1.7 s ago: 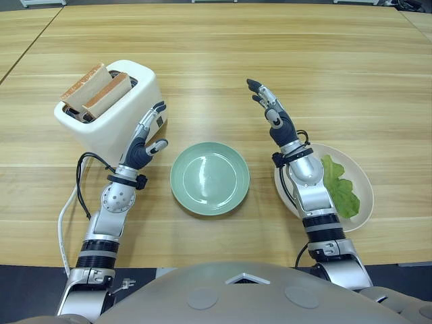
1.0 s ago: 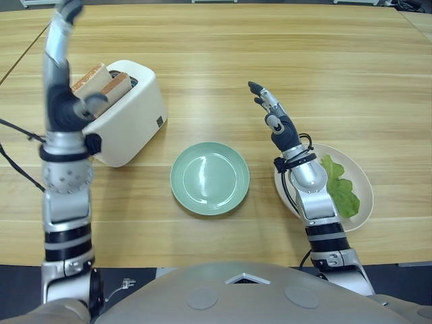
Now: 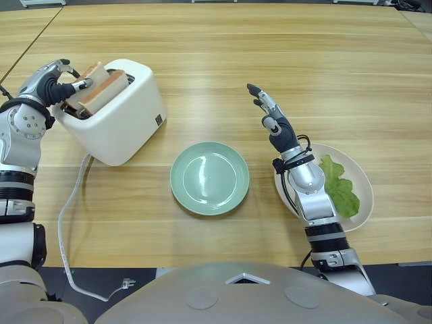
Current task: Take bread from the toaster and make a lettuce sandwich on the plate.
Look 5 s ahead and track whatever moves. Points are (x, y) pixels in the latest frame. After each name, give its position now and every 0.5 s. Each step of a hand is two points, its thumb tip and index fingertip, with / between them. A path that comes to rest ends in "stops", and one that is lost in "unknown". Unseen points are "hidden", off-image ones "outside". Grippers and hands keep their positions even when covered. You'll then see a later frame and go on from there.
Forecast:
bread slice: (88, 90) (91, 61) (95, 32) (189, 105) (213, 177) (209, 175) stops
lettuce leaf: (334, 190) (334, 190) (334, 190) (334, 190) (334, 190) (334, 190) (332, 196) (330, 202) (329, 207) (329, 208) (331, 214)
beige plate: (324, 188) (324, 188) (324, 188) (324, 188) (324, 188) (324, 188) (323, 192) (323, 197) (322, 202) (322, 207) (326, 215)
left robot hand: (92, 81)/(79, 76) (81, 44)/(69, 39) (70, 7)/(59, 2) (178, 89)/(182, 63) (215, 160)/(220, 144) (218, 142)/(222, 136) (216, 137)/(220, 130) (215, 132)/(218, 125) (213, 128)/(216, 121) stops
right robot hand: (264, 119)/(247, 85) (263, 118)/(247, 84) (263, 117)/(246, 83) (289, 116)/(298, 77) (321, 157)/(327, 132) (329, 178)/(331, 151) (327, 178)/(326, 150) (324, 179)/(321, 150) (324, 180)/(318, 152) (329, 187)/(320, 164) (332, 196)/(323, 175)

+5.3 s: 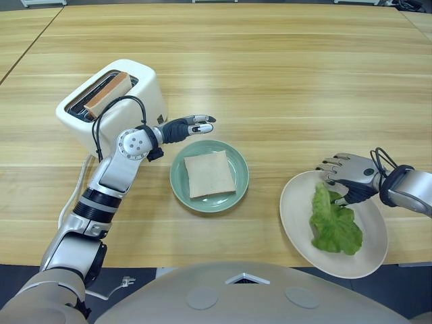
bread slice: (110, 100) (110, 100) (110, 100) (110, 100) (110, 100) (110, 100) (110, 100) (110, 100) (109, 100) (107, 99) (124, 105)
lettuce leaf: (334, 222) (337, 217) (314, 201) (299, 187) (299, 180) (279, 175) (247, 173) (221, 172) stops
beige plate: (334, 224) (334, 224) (313, 192) (298, 177) (299, 169) (300, 164) (302, 162) stops
left robot hand: (213, 128)/(216, 120) (213, 128)/(216, 120) (215, 126)/(217, 118) (215, 126)/(217, 118) (215, 126)/(216, 119) (210, 113)/(211, 104) (202, 91)/(203, 78) (198, 75)/(198, 59) (182, 73)/(172, 49) (133, 78)/(109, 49) (125, 103)/(106, 83)
right robot hand: (333, 203)/(324, 181) (326, 178)/(321, 173) (317, 177)/(315, 144) (311, 166)/(303, 126) (298, 174)/(290, 146) (275, 175)/(265, 155) (244, 172)/(231, 156) (220, 175)/(201, 157) (224, 176)/(203, 133) (251, 136)/(240, 86) (276, 112)/(269, 68)

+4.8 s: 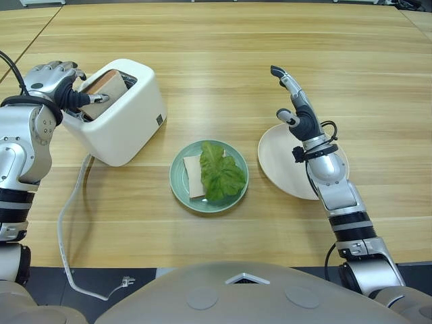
bread slice: (209, 175) (209, 175) (209, 175) (209, 174) (209, 171) (209, 166) (209, 165) (209, 163) (207, 154) (205, 137) (204, 131)
bread slice: (107, 98) (149, 116) (191, 133) (215, 152) (212, 162) (211, 160) (211, 158) (211, 155) (220, 156) (220, 138) (219, 130)
lettuce leaf: (221, 172) (221, 172) (221, 172) (221, 171) (221, 167) (220, 162) (220, 161) (220, 159) (216, 150) (212, 133) (210, 126)
green plate: (209, 176) (209, 176) (209, 176) (209, 176) (209, 173) (209, 169) (209, 168) (209, 166) (208, 156) (205, 139) (203, 132)
left robot hand: (109, 98)/(86, 78) (149, 110)/(137, 90) (189, 122)/(189, 101) (213, 137)/(218, 116) (210, 149)/(212, 127) (207, 148)/(205, 125) (202, 166)/(204, 148) (193, 212)/(201, 208) (199, 212)/(203, 210) (204, 188)/(207, 187) (193, 165)/(199, 147)
right robot hand: (278, 113)/(271, 68) (272, 111)/(267, 68) (267, 109)/(262, 68) (260, 114)/(252, 71) (251, 158)/(226, 110) (237, 211)/(203, 165) (226, 213)/(206, 181) (224, 206)/(215, 197) (227, 215)/(218, 207) (219, 185)/(214, 178) (254, 153)/(239, 118)

